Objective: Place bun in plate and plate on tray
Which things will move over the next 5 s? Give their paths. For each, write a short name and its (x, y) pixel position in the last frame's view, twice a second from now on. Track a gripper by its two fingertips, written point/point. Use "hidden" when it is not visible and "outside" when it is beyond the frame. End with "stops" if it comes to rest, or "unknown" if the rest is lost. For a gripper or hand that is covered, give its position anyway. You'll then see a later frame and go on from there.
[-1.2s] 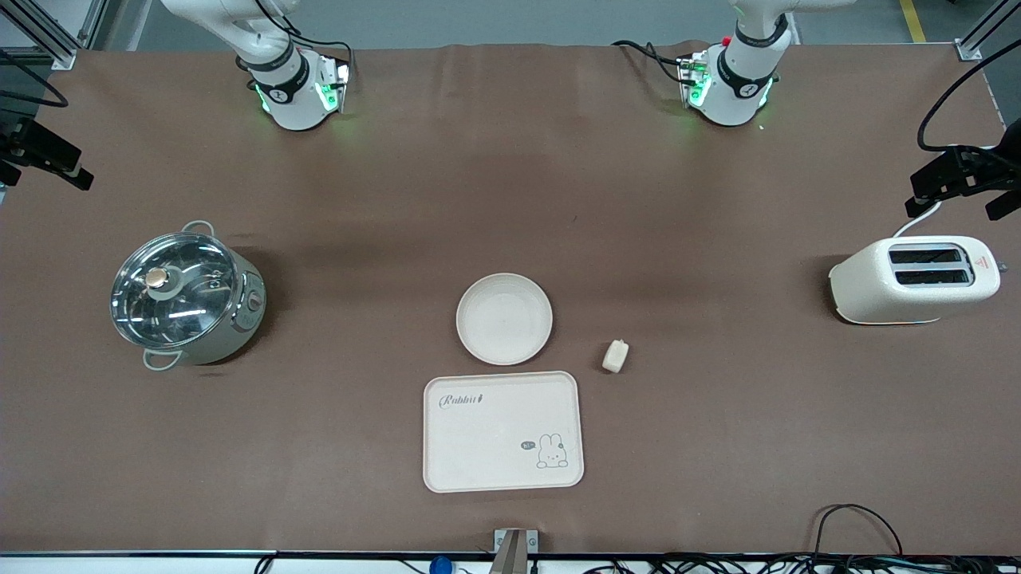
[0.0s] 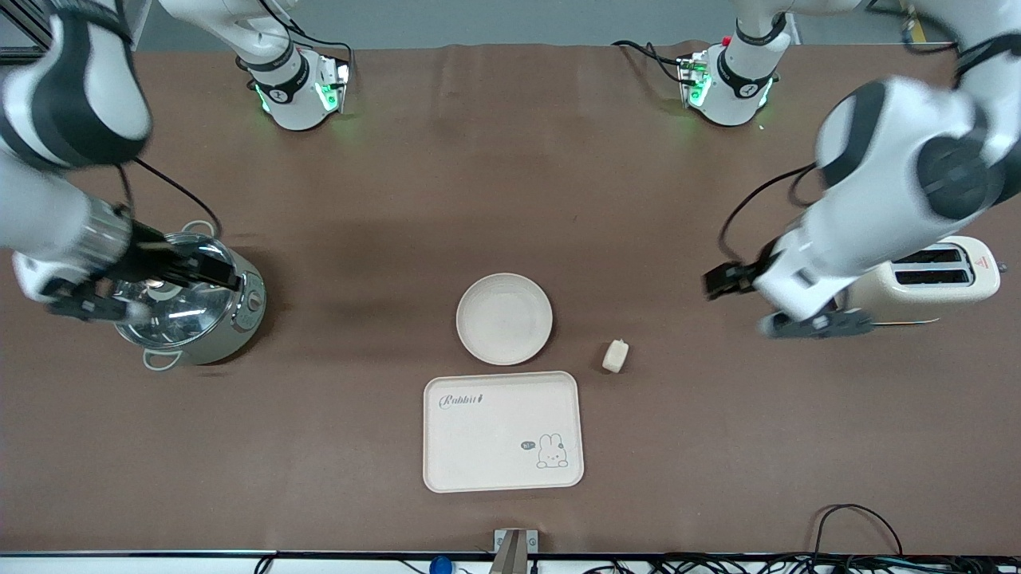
small white bun: (616, 356) (616, 356) hidden hidden hidden hidden hidden (514, 349) (510, 378) (506, 414) (501, 451)
round cream plate: (504, 319) (504, 319) (504, 319) (504, 319) (504, 319) (504, 319) (505, 323) (506, 329) (502, 357) (498, 391) (493, 425)
robot's left gripper: (716, 291)/(772, 287) (623, 354)/(667, 356) (601, 354)/(642, 360) (602, 356)/(615, 356) (535, 330)/(539, 329) (502, 323)/(529, 313) (526, 337)/(568, 328) (693, 321)/(753, 325) (832, 245)/(906, 250) (902, 213)/(981, 218) (895, 213)/(973, 220)
robot's right gripper: (188, 280)/(234, 284) (297, 317)/(330, 326) (360, 301)/(391, 313) (405, 291)/(434, 303) (428, 296)/(456, 309) (446, 298)/(472, 311) (459, 305)/(472, 312) (471, 310)/(473, 311) (469, 322)/(471, 324) (440, 372)/(442, 374) (458, 399)/(460, 401)

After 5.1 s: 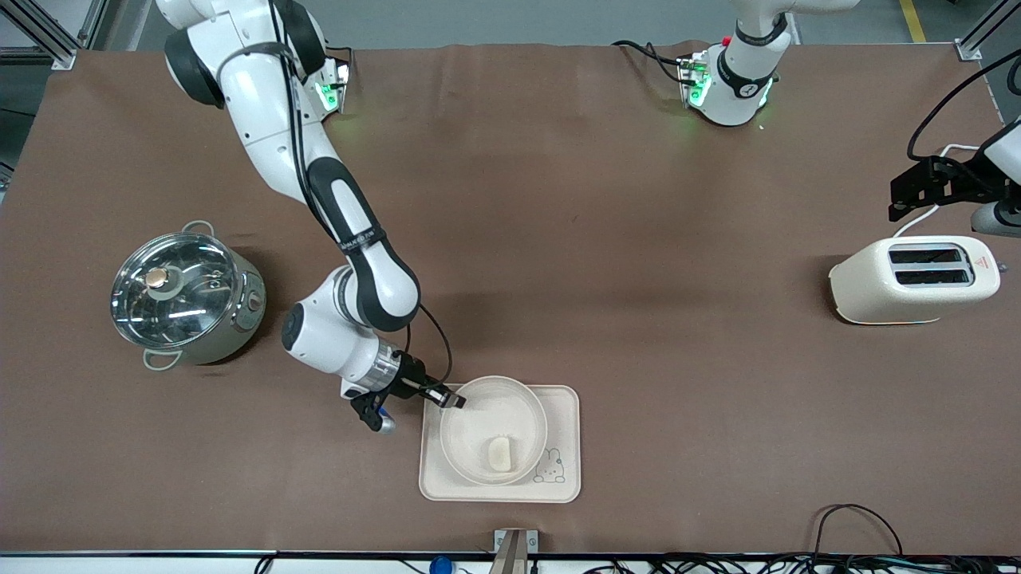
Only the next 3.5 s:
robot's right gripper: (460, 401)/(462, 403) (458, 402)/(460, 403) (447, 400)/(466, 413) (399, 371)/(429, 385) (222, 287)/(264, 298) (95, 211)/(151, 217) (54, 177)/(118, 183) (33, 170)/(98, 176)

